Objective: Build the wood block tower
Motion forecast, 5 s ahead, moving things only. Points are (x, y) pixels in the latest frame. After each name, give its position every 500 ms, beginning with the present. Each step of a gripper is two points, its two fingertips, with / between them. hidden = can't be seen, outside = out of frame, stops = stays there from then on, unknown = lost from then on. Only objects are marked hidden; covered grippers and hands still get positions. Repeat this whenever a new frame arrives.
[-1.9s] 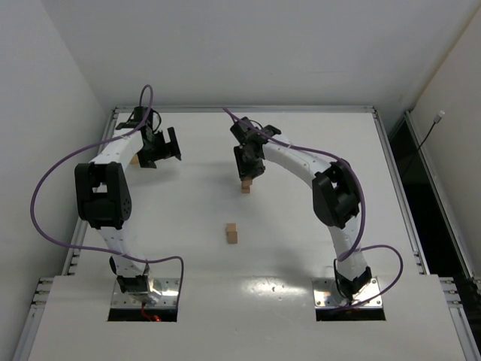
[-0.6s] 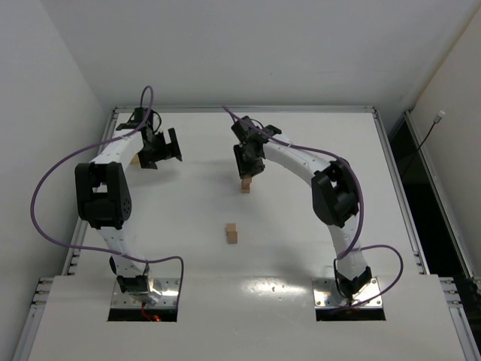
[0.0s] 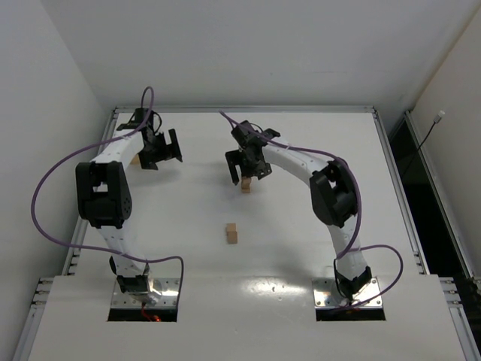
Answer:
small wooden cube: (232, 229) (232, 229) (232, 229) (232, 229) (232, 229) (232, 229) (232, 229) (232, 228) (233, 225) (234, 217) hidden
robot's left gripper: (161, 168)/(182, 161) (161, 171)/(183, 164) (161, 168)/(183, 163) (161, 168)/(183, 163) (160, 168)/(182, 163) (159, 172)/(181, 166) (151, 164)/(174, 159) (149, 166)/(172, 160) (152, 170)/(175, 164) stops
robot's right gripper: (236, 183)/(256, 179) (241, 186)/(259, 169) (245, 238)/(240, 214) (242, 234)/(241, 226) (221, 216)/(228, 206) (226, 207)/(239, 200) (227, 225)/(239, 219) (225, 232)/(236, 227) (228, 229)/(235, 225) (235, 220)/(239, 213) (278, 191)/(284, 185)

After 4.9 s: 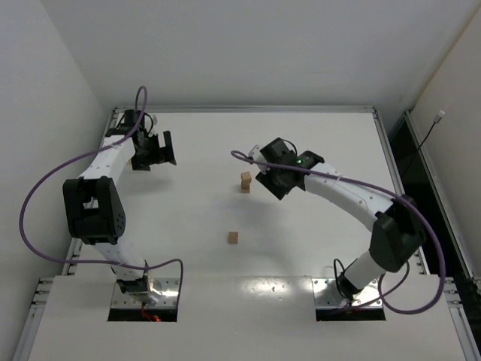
robot's right gripper: (276, 192)/(282, 186) (282, 177)/(288, 174) (281, 181)/(287, 177) (280, 185)/(294, 180) (281, 181)/(292, 178) (283, 178)/(288, 176) (268, 148)/(271, 145) (245, 162)/(247, 157) (240, 172)/(242, 167) (243, 175)/(244, 171) (244, 175)/(246, 171)

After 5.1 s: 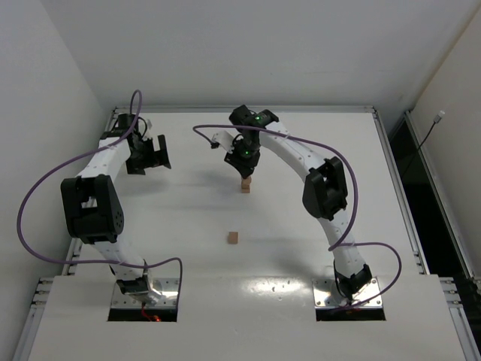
small wooden cube: (233, 238) (233, 238) (233, 238) (233, 238) hidden hidden hidden hidden (255, 214) (243, 172) (239, 166)
robot's left gripper: (147, 173)/(170, 167) (147, 173)/(170, 167) (148, 176)/(171, 172) (216, 202)/(228, 221) (227, 231)/(226, 254) (231, 227)/(229, 248) (236, 225)/(235, 240) (236, 231)/(236, 236) (258, 208)/(259, 214) (239, 169)/(244, 172) (236, 161)/(241, 164)
robot's right gripper: (244, 176)/(246, 171) (242, 181)/(246, 168) (244, 144)/(259, 122) (328, 144)/(355, 138) (342, 148)/(370, 146) (339, 152)/(366, 150) (336, 154)/(361, 152) (335, 155)/(360, 153) (332, 155)/(356, 154) (330, 155)/(354, 154) (329, 157)/(352, 155)

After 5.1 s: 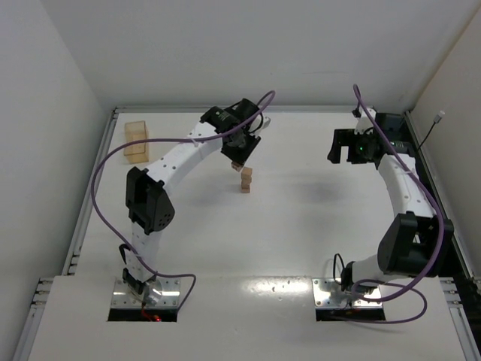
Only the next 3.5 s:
robot's left gripper: (237, 162)/(242, 165) (242, 162)/(247, 165) (245, 165)/(249, 168) (246, 165)/(250, 169) (246, 166)/(251, 169) (244, 164)/(253, 170) (239, 145)/(261, 159) (161, 182)/(186, 183)
robot's right gripper: (329, 157)/(352, 156) (328, 157)/(352, 156) (328, 157)/(352, 156) (328, 157)/(352, 156) (328, 157)/(352, 156) (328, 157)/(352, 156) (327, 157)/(350, 155) (317, 165)/(340, 160)

